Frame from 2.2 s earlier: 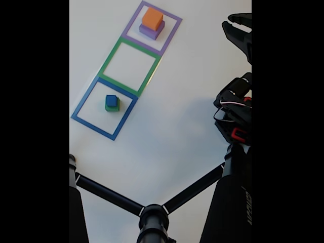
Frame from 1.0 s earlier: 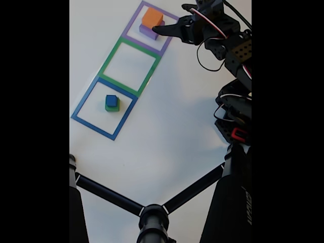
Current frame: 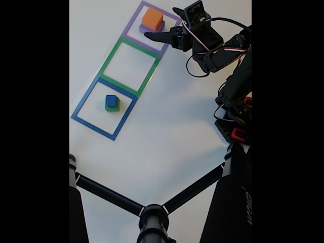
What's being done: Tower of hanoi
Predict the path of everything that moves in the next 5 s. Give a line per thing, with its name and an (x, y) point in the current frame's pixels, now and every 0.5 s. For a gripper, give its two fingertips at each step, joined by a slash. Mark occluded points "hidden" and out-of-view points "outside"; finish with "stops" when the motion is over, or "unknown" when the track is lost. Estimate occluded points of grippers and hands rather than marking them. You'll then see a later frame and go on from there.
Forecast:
orange cube: (152, 19) (152, 19) (152, 19) (152, 19) (152, 18) (151, 17) (149, 16) (159, 10) (181, 14) (164, 32) (145, 51)
black robot gripper: (145, 34)/(173, 9) (140, 28)/(168, 4) (137, 33)/(164, 8) (136, 35)/(162, 11) (139, 29)/(160, 12) (143, 23)/(159, 12) (142, 23)/(158, 10) (150, 19)/(168, 2) (171, 26)/(191, 1) (156, 43)/(173, 20) (139, 60)/(151, 41)

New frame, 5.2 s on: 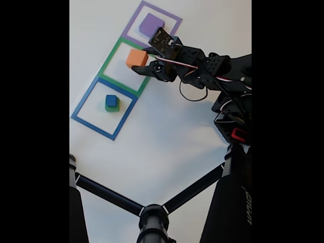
orange cube: (137, 59) (134, 61) (133, 63) stops
black robot gripper: (132, 67)/(143, 50) (129, 69)/(139, 52) (128, 72)/(138, 55) (126, 74)/(137, 55) (127, 69)/(139, 49) (129, 53)/(143, 32) (160, 52)/(168, 38) (196, 55)/(198, 47) (170, 72)/(174, 56) (144, 89)/(149, 65) (123, 104)/(129, 74)

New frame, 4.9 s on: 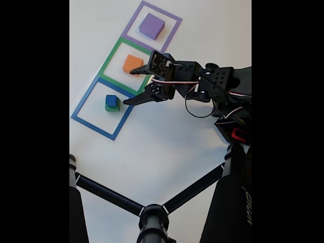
small blue cube: (111, 101) (111, 101) (111, 101) (111, 101) (111, 101) (111, 99) (111, 98) (134, 80) (171, 50) (210, 31) (213, 23)
black robot gripper: (124, 102)/(130, 72) (117, 109)/(122, 79) (112, 113)/(116, 84) (110, 117)/(113, 88) (107, 117)/(110, 89) (107, 112)/(109, 90) (106, 106)/(109, 91) (128, 87)/(132, 73) (163, 57)/(171, 43) (200, 37)/(212, 24) (203, 29)/(216, 17)

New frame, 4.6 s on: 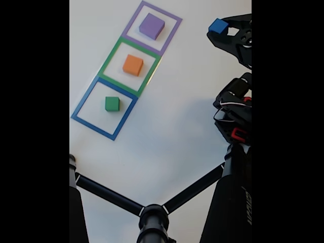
small blue cube: (218, 27) (204, 21) (174, 17) (163, 22) (154, 22) (152, 23) (153, 25) stops
black robot gripper: (207, 34)/(220, 20) (194, 27)/(207, 15) (165, 21)/(177, 12) (156, 24)/(166, 16) (147, 24)/(156, 16) (146, 26)/(155, 18) (143, 30)/(156, 20) (139, 27)/(155, 14) (148, 27)/(160, 15) (164, 38)/(171, 29) (173, 52)/(176, 42)

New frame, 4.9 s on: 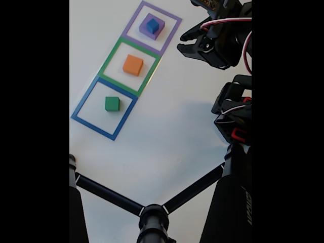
green cube: (112, 104) (112, 104) (112, 104) (112, 104) (112, 104) (112, 104) (112, 104) (112, 104) (112, 103) (112, 102) (115, 86)
black robot gripper: (177, 47)/(180, 39) (154, 74)/(159, 53) (132, 101)/(137, 66) (122, 111)/(127, 73) (117, 116)/(120, 79) (111, 121)/(113, 84) (111, 126)/(111, 89) (110, 124)/(111, 92) (108, 114)/(111, 94) (108, 109)/(111, 93) (110, 95)/(115, 77)

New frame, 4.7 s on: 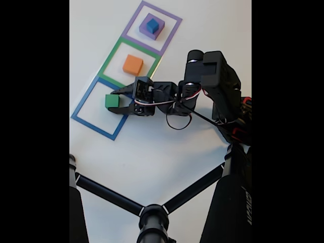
green cube: (112, 101) (117, 76) (121, 51) (160, 38) (183, 30) (167, 37) (151, 44) (136, 52) (133, 56) (133, 58) (133, 59)
black robot gripper: (108, 109)/(111, 93) (112, 85)/(117, 67) (115, 61)/(123, 41) (152, 49)/(162, 28) (174, 41)/(187, 20) (158, 46)/(170, 28) (143, 52)/(154, 35) (128, 58)/(138, 43) (126, 62)/(134, 48) (126, 64)/(135, 50) (125, 67)/(135, 51)

